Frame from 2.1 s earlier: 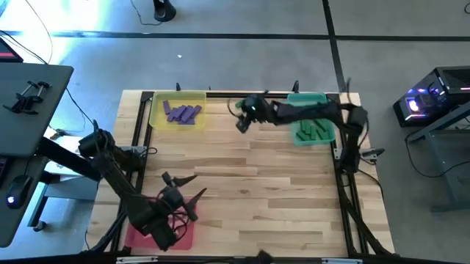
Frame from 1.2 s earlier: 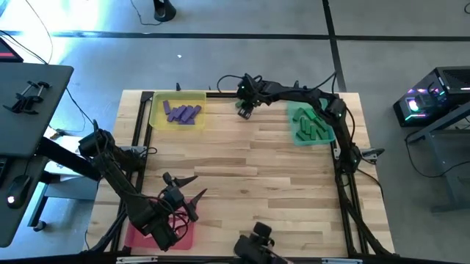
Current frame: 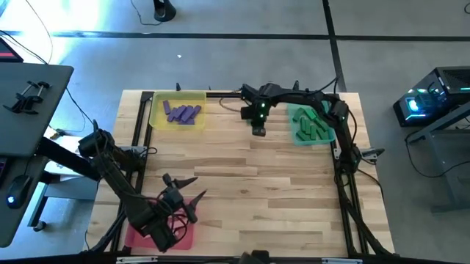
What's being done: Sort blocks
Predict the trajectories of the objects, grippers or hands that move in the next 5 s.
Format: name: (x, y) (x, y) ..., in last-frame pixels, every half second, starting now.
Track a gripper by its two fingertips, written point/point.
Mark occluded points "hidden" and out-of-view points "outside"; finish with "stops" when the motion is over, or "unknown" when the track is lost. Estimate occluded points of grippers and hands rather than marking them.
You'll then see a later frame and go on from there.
green block: (253, 120) (253, 120) (253, 120) (254, 120) (279, 111) (304, 102) (307, 120) (310, 124) stops
robot's right gripper: (254, 129)/(254, 129) (250, 126)/(250, 124) (255, 123)/(256, 115) (258, 125)/(258, 122) (260, 112)/(260, 109) (302, 90)/(304, 87) (312, 117)/(314, 116) (311, 124)/(313, 123) (310, 126)/(315, 124) (311, 120)/(318, 116) (318, 129)/(324, 123)

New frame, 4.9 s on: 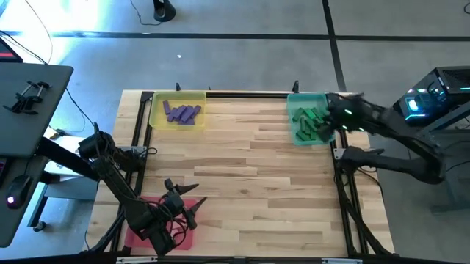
robot's left gripper: (200, 184)/(207, 196) (201, 181)/(208, 193) (188, 155)/(197, 166) (207, 154)/(213, 165) (206, 130)/(211, 141) (186, 129)/(188, 138) (185, 130)/(188, 140) (185, 131)/(188, 140) (185, 130)/(188, 140) (184, 129)/(187, 139) (182, 128)/(185, 139)
robot's right gripper: (314, 124)/(321, 119) (331, 144)/(331, 137) (310, 152)/(307, 144) (303, 157)/(300, 148) (300, 164)/(296, 154) (297, 163)/(295, 154) (296, 158)/(294, 149) stops

